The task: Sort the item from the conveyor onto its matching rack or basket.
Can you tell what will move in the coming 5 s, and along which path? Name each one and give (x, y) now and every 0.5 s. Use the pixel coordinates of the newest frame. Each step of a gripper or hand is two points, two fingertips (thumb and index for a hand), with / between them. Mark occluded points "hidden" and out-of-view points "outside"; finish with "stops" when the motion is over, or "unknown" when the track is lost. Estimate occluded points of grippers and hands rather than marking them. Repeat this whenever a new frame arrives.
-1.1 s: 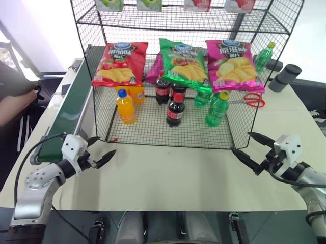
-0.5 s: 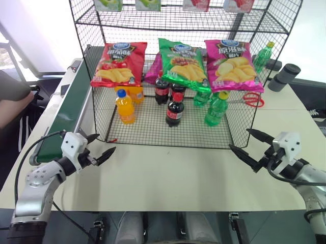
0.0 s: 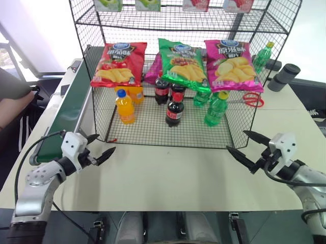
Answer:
cola bottle with red cap: (175, 110) (175, 110) (175, 110) (113, 82) (37, 48) (56, 29) (85, 40) (83, 51) (77, 62) (70, 76) (60, 94)
left gripper: (100, 135)/(116, 147) (101, 134)/(117, 146) (103, 133)/(119, 144) (103, 132)/(119, 143) (102, 132)/(119, 143) (69, 126)/(90, 132) (53, 126)/(77, 126) (50, 124)/(75, 124) (50, 122)/(75, 121) (49, 122)/(75, 120) (45, 124)/(70, 121)
right gripper: (243, 131)/(226, 146) (240, 129)/(223, 144) (237, 126)/(221, 141) (237, 127)/(220, 142) (236, 128)/(220, 143) (231, 126)/(215, 140) (217, 124)/(202, 140) (210, 123)/(195, 140) (204, 124)/(190, 141) (196, 130)/(183, 149) (189, 134)/(177, 154)
human hand: outside outside (170, 91)/(183, 95) outside outside (42, 12)/(53, 10) (72, 21)/(82, 16) (68, 13)/(72, 5) outside outside outside

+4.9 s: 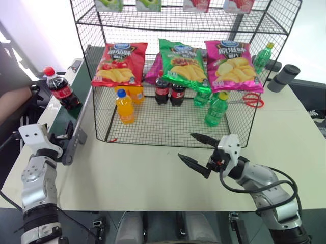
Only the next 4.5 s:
cola bottle with red cap: (63, 89) (51, 114) (45, 119) (72, 107) (156, 135) (170, 141) (175, 134) (180, 117) (171, 109) (169, 111)
left gripper: (46, 124)/(71, 121) (42, 124)/(69, 123) (44, 119)/(68, 117) (75, 110)/(100, 116) (161, 138)/(169, 155) (170, 139)/(176, 161) (151, 129)/(163, 155) (120, 128)/(136, 142) (121, 132)/(137, 147) (122, 132)/(138, 147)
right gripper: (190, 134)/(178, 154) (187, 135)/(176, 156) (186, 135)/(174, 155) (181, 130)/(169, 151) (174, 127)/(163, 149) (172, 128)/(161, 149) (177, 124)/(165, 139) (184, 109)/(171, 119) (175, 102)/(162, 110) (174, 102)/(160, 111)

